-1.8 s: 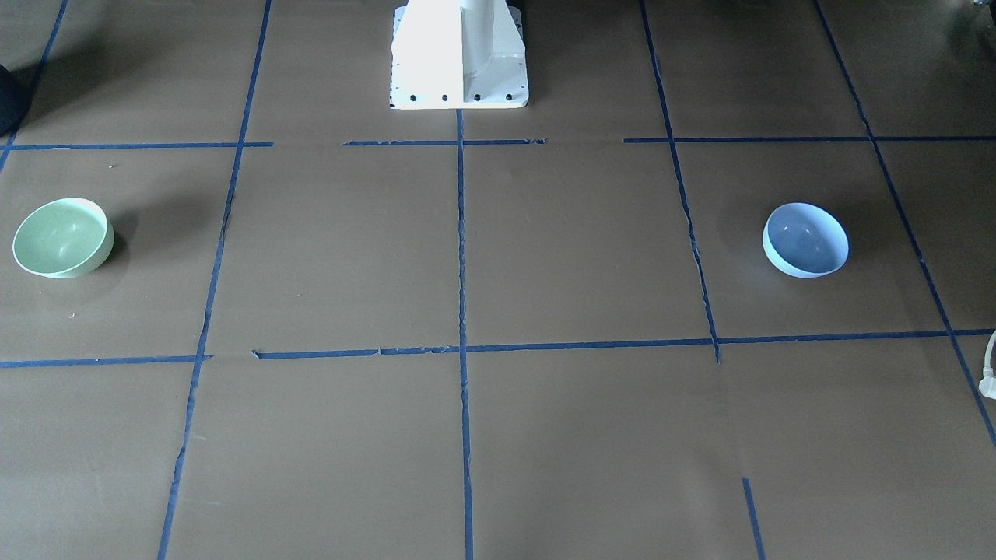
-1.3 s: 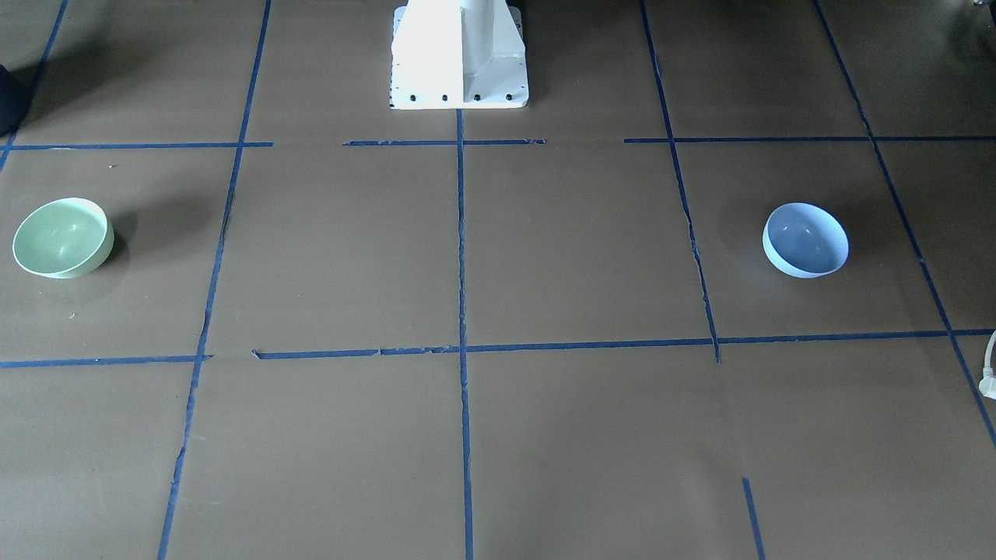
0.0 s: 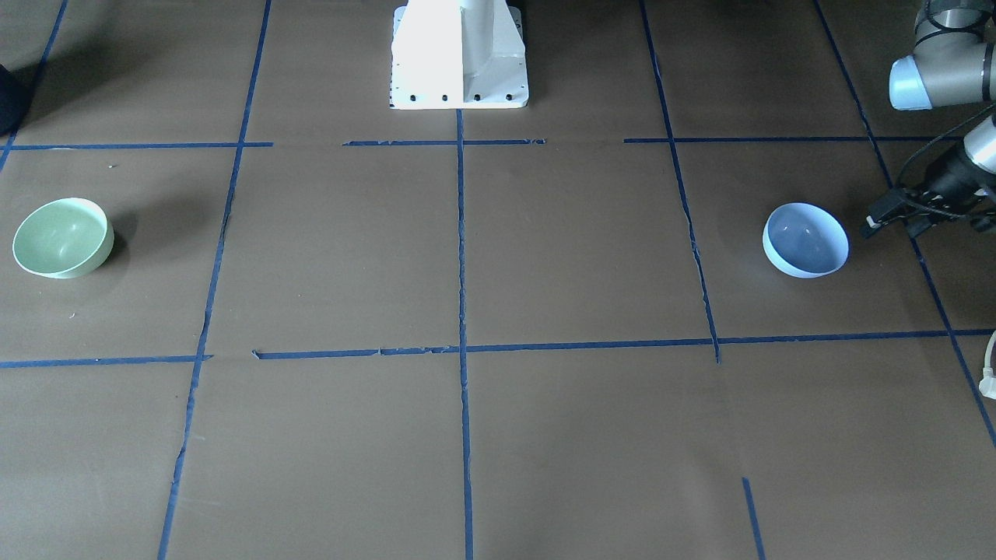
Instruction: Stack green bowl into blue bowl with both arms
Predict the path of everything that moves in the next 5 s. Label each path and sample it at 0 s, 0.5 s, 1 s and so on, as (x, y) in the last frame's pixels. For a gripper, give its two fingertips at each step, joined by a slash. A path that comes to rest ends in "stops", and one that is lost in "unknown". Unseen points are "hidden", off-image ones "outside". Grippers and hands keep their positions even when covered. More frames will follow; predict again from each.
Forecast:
blue bowl: (805, 241) (805, 241) (773, 243) (720, 246) (665, 249) (591, 248) (517, 247) (462, 246) stops
robot's left gripper: (904, 234)/(860, 235) (855, 241)/(814, 244) (830, 244)/(816, 245) (794, 236)/(792, 236) (684, 246)/(682, 246) (532, 249)/(530, 250) (503, 248)/(501, 248) (505, 246)/(486, 250) (555, 243)/(505, 254) (634, 196)/(580, 208) (677, 169)/(619, 180)
robot's right gripper: outside outside outside outside outside outside outside outside outside outside (12, 228)/outside

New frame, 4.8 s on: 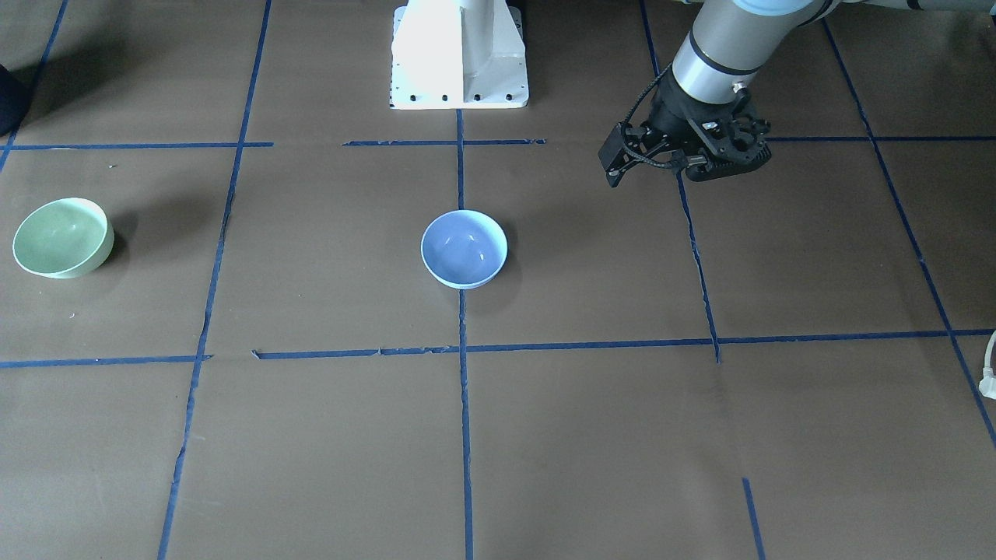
green bowl: (64, 238) (64, 238) (64, 238) (100, 239) (177, 242) (253, 244) (328, 239) (403, 233) (467, 230) (465, 238) (464, 247)
robot's left gripper: (666, 173)/(609, 184) (683, 168)/(625, 180) (685, 167)/(628, 180) (686, 168)/(629, 180) (702, 171)/(645, 185) (721, 179)/(664, 194) (727, 182)/(672, 197) (732, 181)/(677, 197) (736, 181)/(681, 197) (740, 180)/(686, 197) (791, 182)/(734, 198)
robot's right gripper: outside (41, 233)/outside (50, 239)/(9, 240) (44, 241)/(41, 241) (86, 247)/(84, 248) (220, 255)/(218, 256) (367, 238)/(365, 239) (423, 225)/(421, 226) (432, 230)/(423, 233) (433, 237)/(392, 248) (368, 255)/(312, 262)

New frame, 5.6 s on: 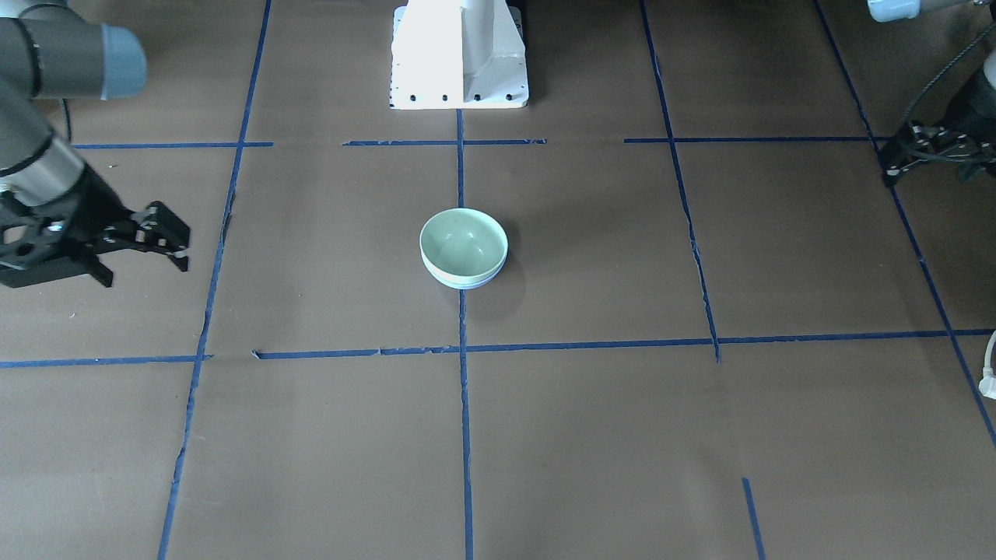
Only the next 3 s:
robot's left gripper: (954, 180)/(886, 184) outside outside stops
robot's right gripper: (184, 265)/(116, 279) outside outside outside outside outside outside

